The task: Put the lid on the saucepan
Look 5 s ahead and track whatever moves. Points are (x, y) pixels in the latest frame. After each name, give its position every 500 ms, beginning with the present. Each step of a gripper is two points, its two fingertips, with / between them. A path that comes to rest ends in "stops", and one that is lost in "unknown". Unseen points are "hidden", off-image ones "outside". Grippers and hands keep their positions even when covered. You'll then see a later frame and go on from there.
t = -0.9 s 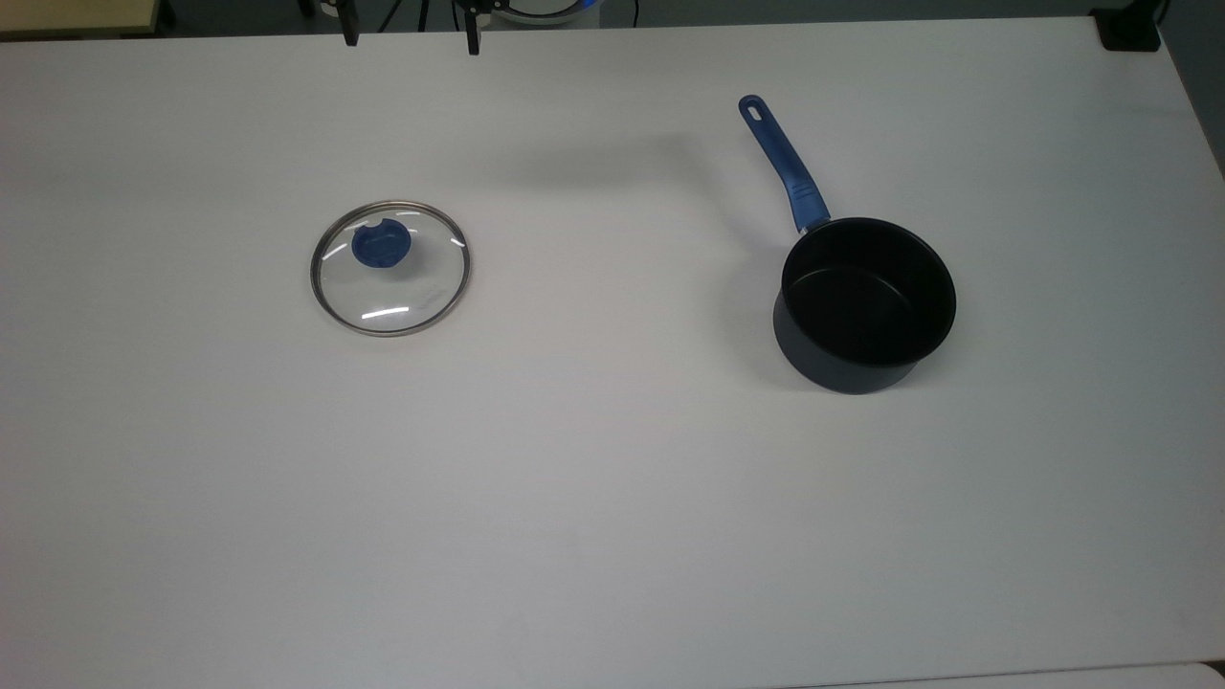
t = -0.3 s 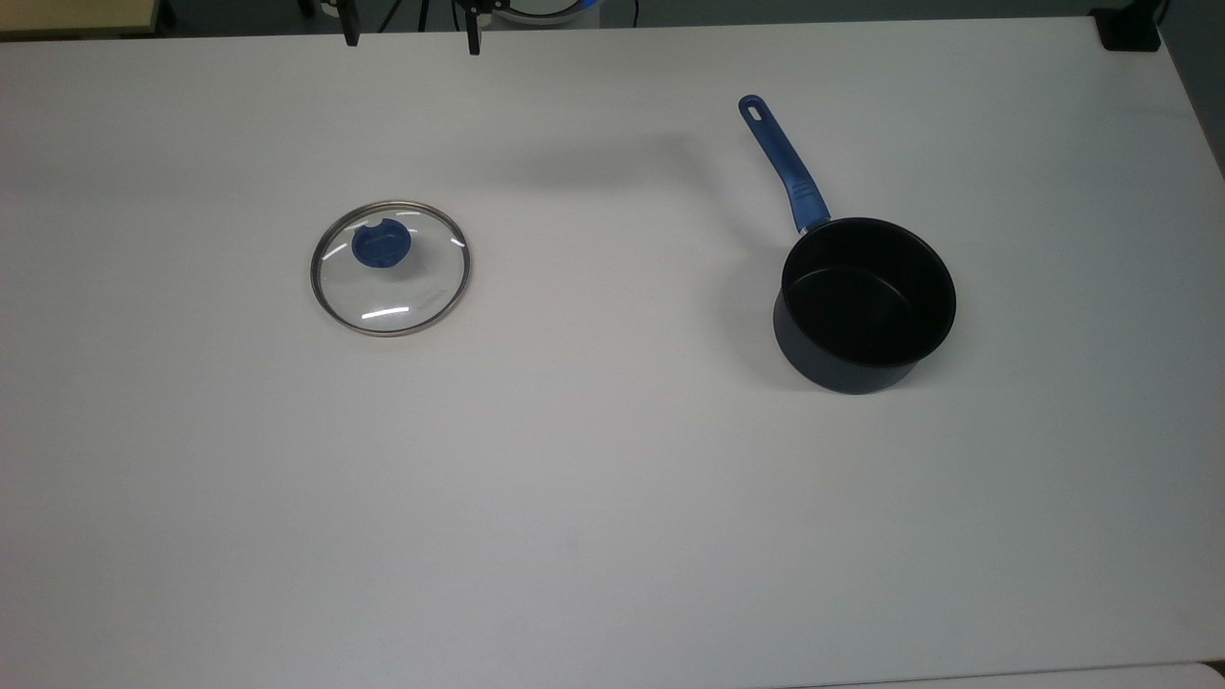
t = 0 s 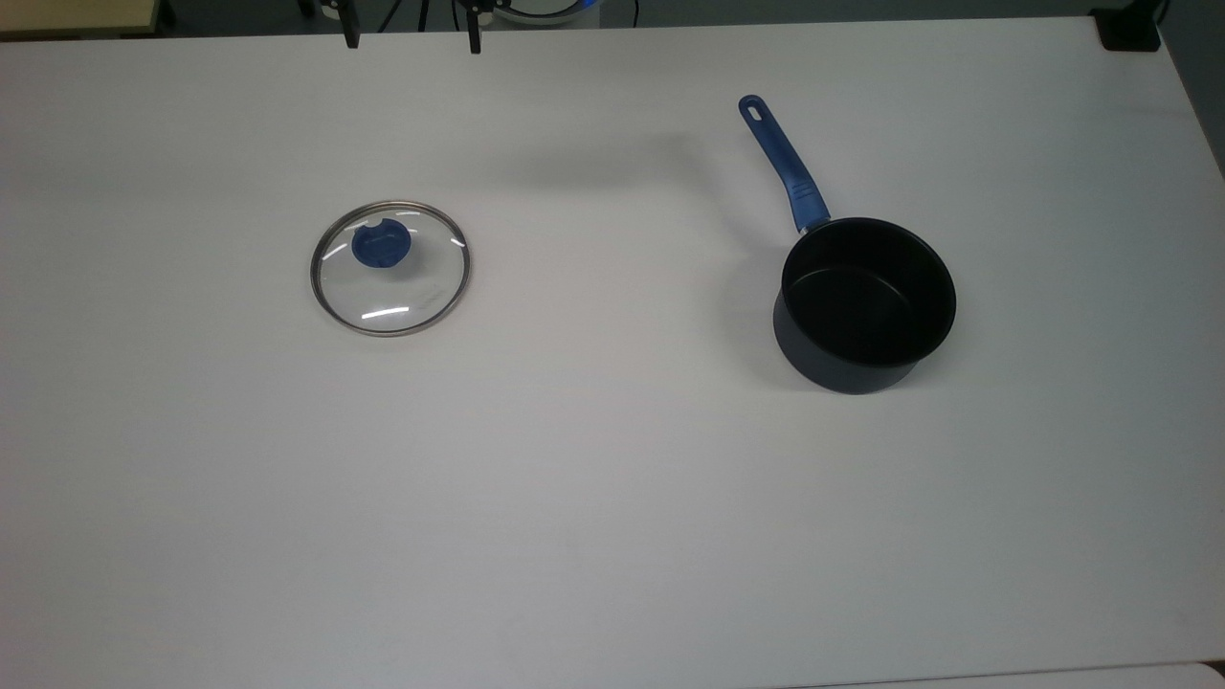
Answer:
glass lid with blue knob: (390, 266) (390, 266) (390, 266) (390, 266) (392, 267) (508, 231) (763, 227) (869, 267) (890, 283) stops
gripper: (358, 46)/(469, 49) (316, 86)/(416, 68) (328, 214)/(415, 210) (340, 245)/(423, 244) (353, 249)/(410, 249) (431, 209)/(495, 210) (741, 202)/(809, 206) (857, 246)/(922, 247) (864, 262)/(928, 263) (862, 265)/(925, 266) (854, 262)/(930, 264)

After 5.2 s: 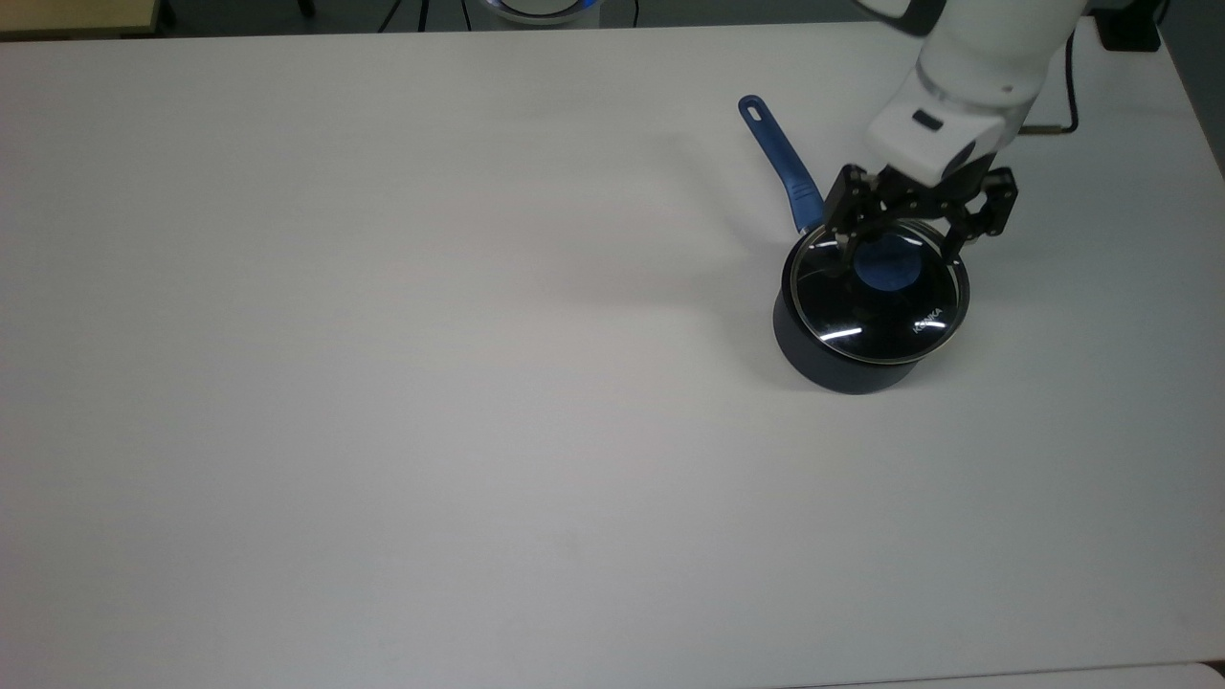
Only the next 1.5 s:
gripper: (852, 253)/(945, 256) (652, 119)/(760, 144) outside/(480, 29) (341, 13)/(452, 31)

